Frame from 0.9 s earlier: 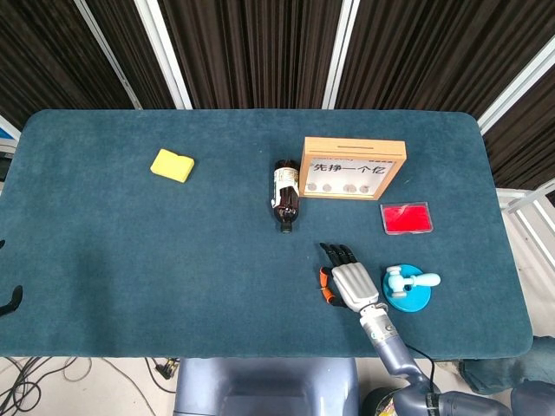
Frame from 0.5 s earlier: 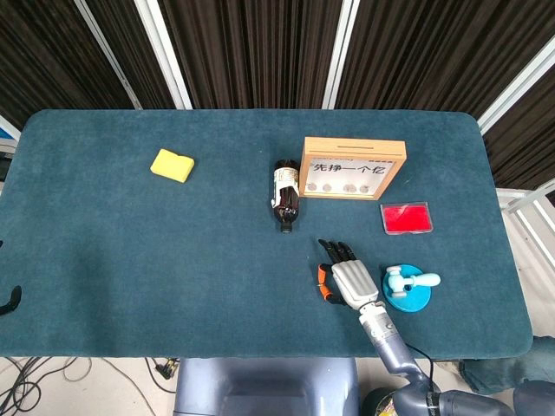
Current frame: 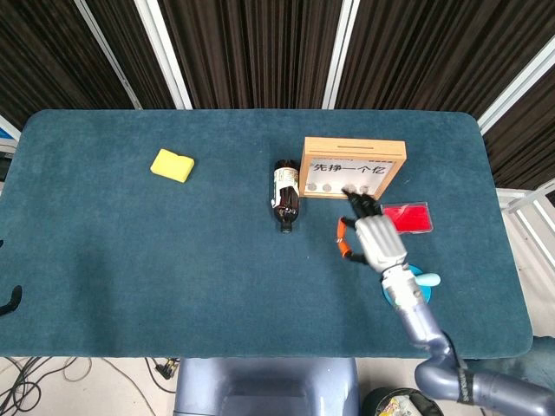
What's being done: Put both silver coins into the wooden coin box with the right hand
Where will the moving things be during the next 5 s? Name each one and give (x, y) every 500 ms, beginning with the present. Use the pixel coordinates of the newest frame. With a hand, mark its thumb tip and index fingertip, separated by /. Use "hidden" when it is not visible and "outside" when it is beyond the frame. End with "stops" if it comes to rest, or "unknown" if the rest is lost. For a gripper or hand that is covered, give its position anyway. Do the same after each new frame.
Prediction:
silver coin: (338, 240) (349, 170) (355, 145) (353, 146) (354, 144) (356, 141) (359, 143) (361, 145) (360, 146) (344, 179) (340, 187)
right robot hand: (340, 242)/(339, 237) (350, 172)/(350, 167) (356, 146)/(356, 142) (355, 147)/(355, 143) (355, 146)/(355, 141) (357, 143)/(357, 139) (360, 145)/(360, 141) (361, 147)/(361, 142) (361, 147)/(360, 143) (361, 145)/(358, 137) (369, 148)/(362, 117)

